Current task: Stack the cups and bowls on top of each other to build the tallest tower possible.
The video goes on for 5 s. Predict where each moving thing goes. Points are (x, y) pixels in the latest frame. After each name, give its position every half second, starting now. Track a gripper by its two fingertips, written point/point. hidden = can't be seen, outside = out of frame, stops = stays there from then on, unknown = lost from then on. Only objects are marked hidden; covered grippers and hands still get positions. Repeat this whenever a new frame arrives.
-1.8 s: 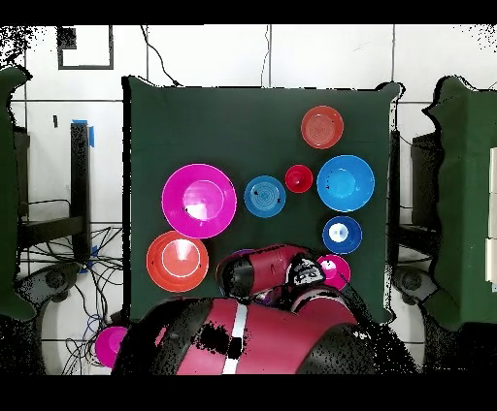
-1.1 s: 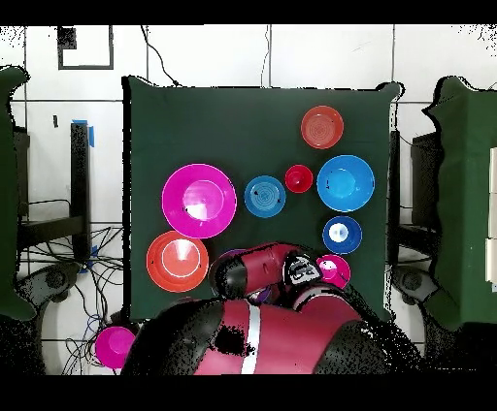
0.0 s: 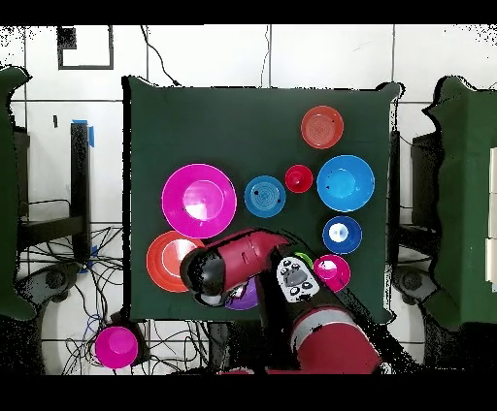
purple bowl: (240, 279) (240, 279) (240, 279) (237, 278) (245, 278) (249, 278) (251, 279) (255, 279) stops
gripper: (222, 286)/(235, 290) (218, 285)/(232, 287) (211, 279)/(224, 280) (210, 277)/(223, 278) (218, 278)/(231, 280) (221, 278)/(234, 280) (221, 278)/(234, 280) (218, 276)/(230, 278) stops

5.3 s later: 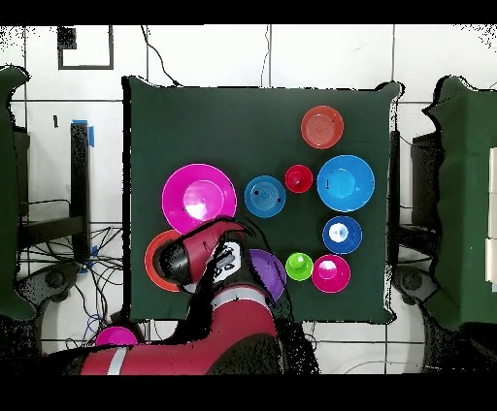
purple bowl: (256, 279) (257, 280) (258, 280) (259, 281) (260, 282) (263, 285) (265, 284) (263, 280) (258, 274) (253, 268) (254, 265)
gripper: (220, 275)/(232, 278) (226, 281)/(238, 283) (227, 282)/(240, 285) (227, 282)/(239, 284) (231, 283)/(234, 284) (237, 280)/(237, 280) (238, 280)/(238, 280) (236, 277)/(236, 277) (229, 270)/(229, 270) (223, 261)/(223, 261) (225, 258)/(225, 258)

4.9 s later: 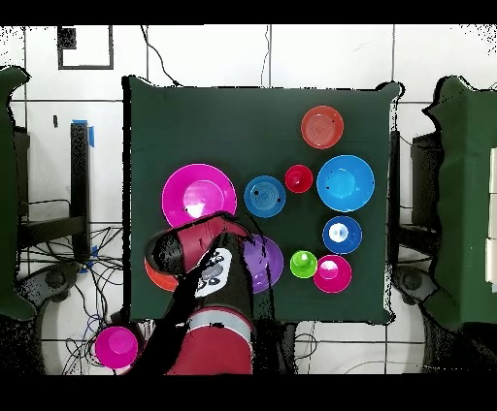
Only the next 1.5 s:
purple bowl: (252, 264) (259, 268) stops
gripper: (224, 258)/(224, 258) (231, 261)/(231, 261) (235, 261)/(235, 261) (235, 258)/(235, 258)

